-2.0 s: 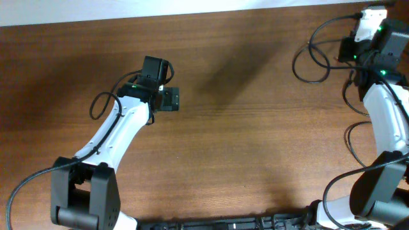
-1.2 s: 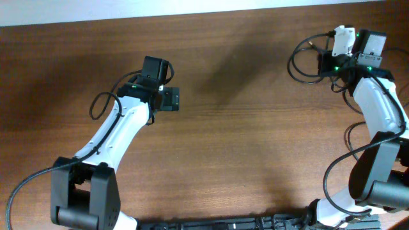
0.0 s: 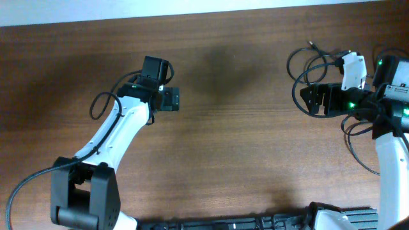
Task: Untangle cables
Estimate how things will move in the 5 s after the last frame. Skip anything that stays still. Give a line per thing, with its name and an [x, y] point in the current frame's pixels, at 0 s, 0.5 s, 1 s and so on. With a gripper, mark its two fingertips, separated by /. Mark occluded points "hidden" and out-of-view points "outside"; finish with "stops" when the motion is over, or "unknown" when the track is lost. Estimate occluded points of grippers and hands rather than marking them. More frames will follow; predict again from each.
robot's right gripper: [302, 92]/[333, 89] [301, 95]/[332, 93] [289, 88]/[320, 78] [277, 104]/[309, 86] [275, 124]/[308, 104] [273, 134]/[306, 115] [281, 130]/[315, 119] [292, 125]/[327, 121] stops

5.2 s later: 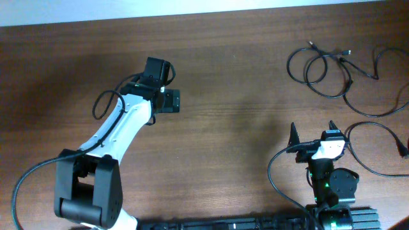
robot's left gripper: [142, 102]/[172, 102] [149, 82]/[179, 84] [149, 72]/[182, 83] [121, 115]/[158, 122] [114, 130]/[150, 135] [111, 136]/[145, 135] stops

